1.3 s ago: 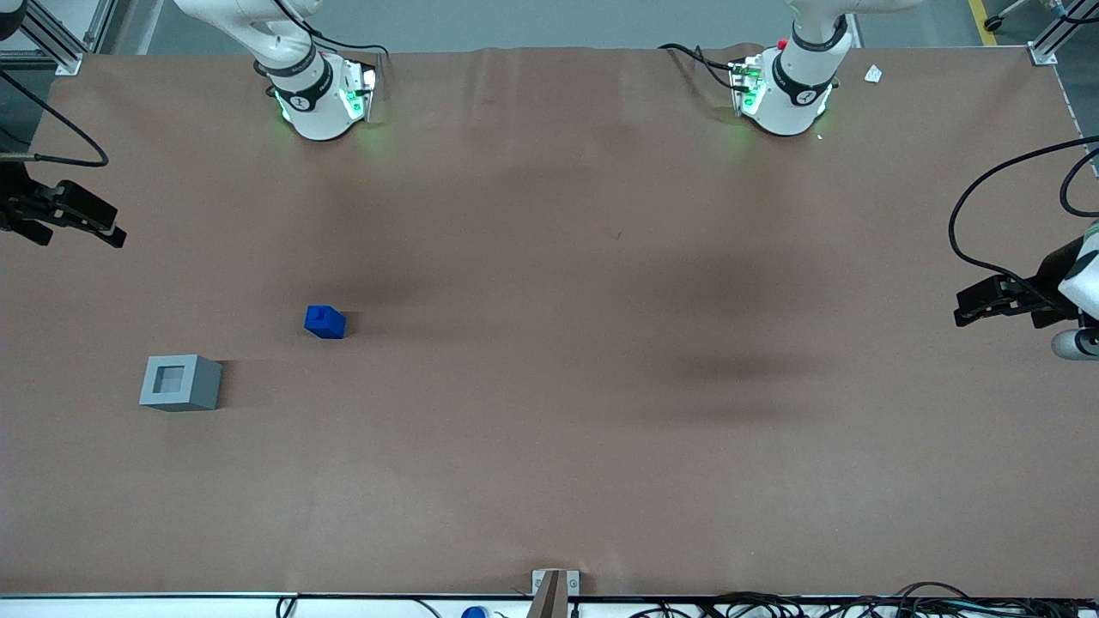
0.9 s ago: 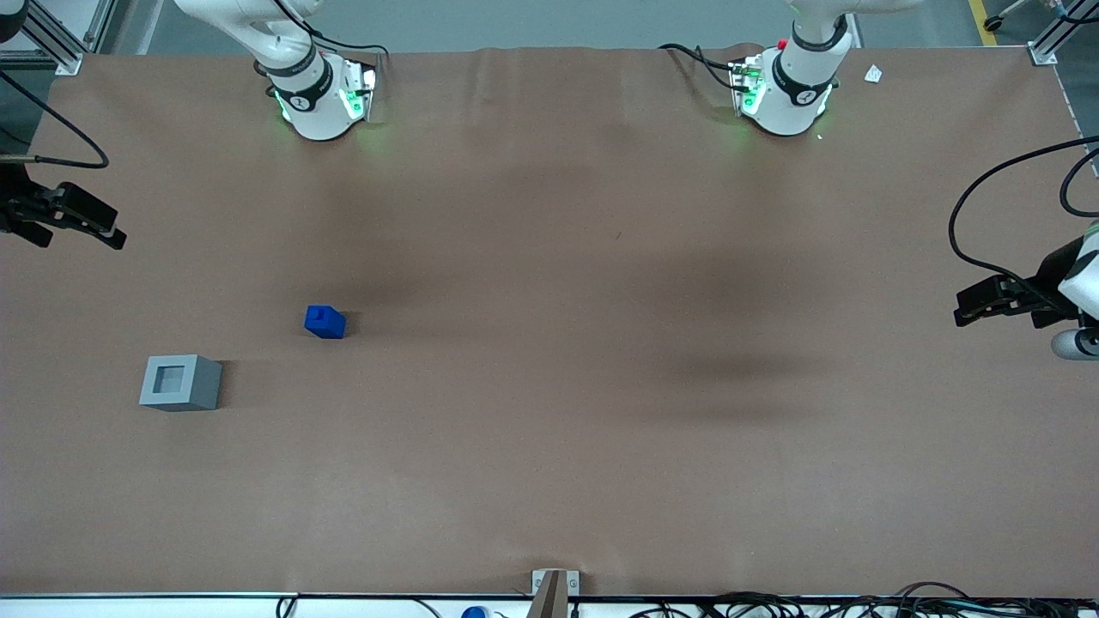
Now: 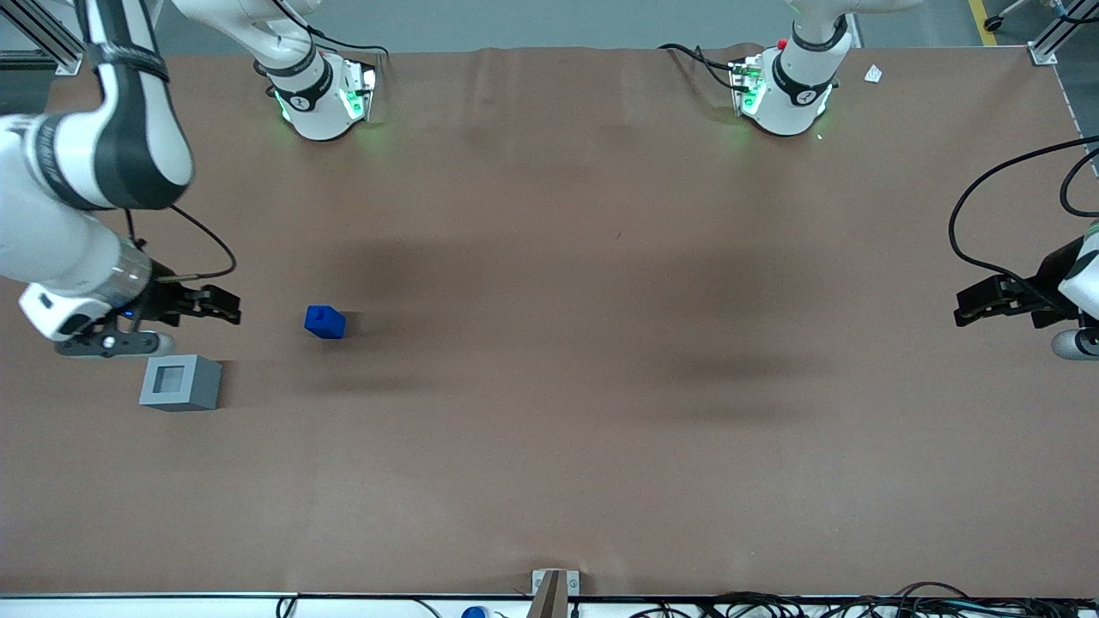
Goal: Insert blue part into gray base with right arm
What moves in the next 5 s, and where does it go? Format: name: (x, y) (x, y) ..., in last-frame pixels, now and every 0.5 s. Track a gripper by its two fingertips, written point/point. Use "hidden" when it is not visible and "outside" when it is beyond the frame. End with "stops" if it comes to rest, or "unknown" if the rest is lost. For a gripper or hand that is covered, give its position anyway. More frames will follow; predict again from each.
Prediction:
blue part: (325, 321) (325, 321) (325, 321) (325, 321) (325, 321) (297, 329) (205, 337) (153, 351) (153, 365) stops
gripper: (179, 321)/(235, 319) (267, 328)/(315, 329) (299, 320)/(339, 320) (305, 318)/(340, 319) (312, 319)/(337, 320) (299, 325)/(323, 326) (188, 332)/(214, 334) (128, 345)/(155, 345) (136, 362)/(163, 360) stops

